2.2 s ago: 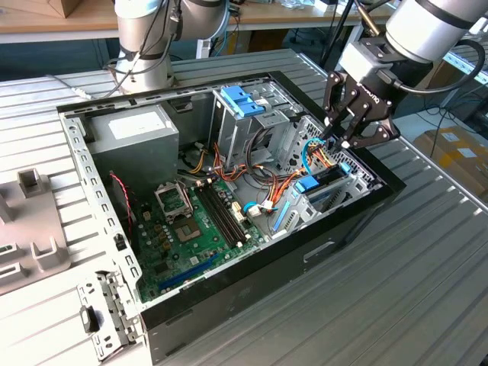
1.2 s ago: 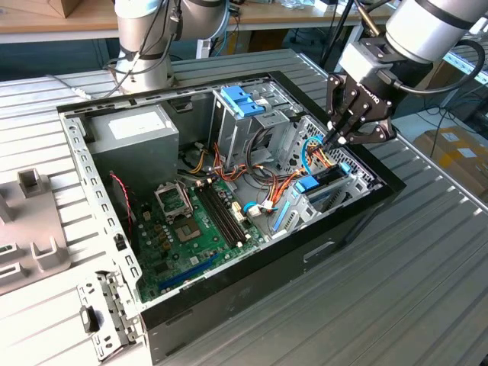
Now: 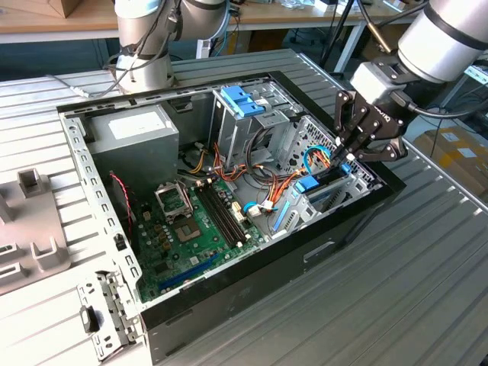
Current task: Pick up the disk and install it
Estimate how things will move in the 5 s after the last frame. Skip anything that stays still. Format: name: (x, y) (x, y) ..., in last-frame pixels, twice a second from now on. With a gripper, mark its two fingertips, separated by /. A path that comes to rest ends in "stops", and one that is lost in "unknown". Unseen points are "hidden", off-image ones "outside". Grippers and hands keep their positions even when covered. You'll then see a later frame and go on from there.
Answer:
gripper: (339, 157)/(341, 160) (338, 158)/(340, 161) (337, 159)/(340, 162) (335, 160)/(338, 163) (334, 161)/(336, 164) (333, 162)/(335, 165) (331, 163)/(333, 166) stops

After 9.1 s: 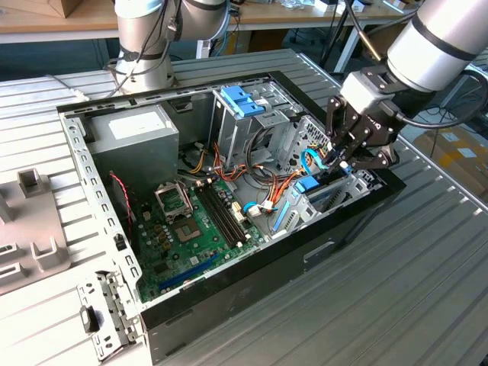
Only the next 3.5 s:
gripper: (329, 162)/(334, 169) (331, 160)/(335, 165) (331, 164)/(332, 165) (330, 168)/(330, 168) (330, 171)/(330, 171) (332, 170)/(333, 170) (341, 160)/(341, 160) (349, 153)/(349, 154)

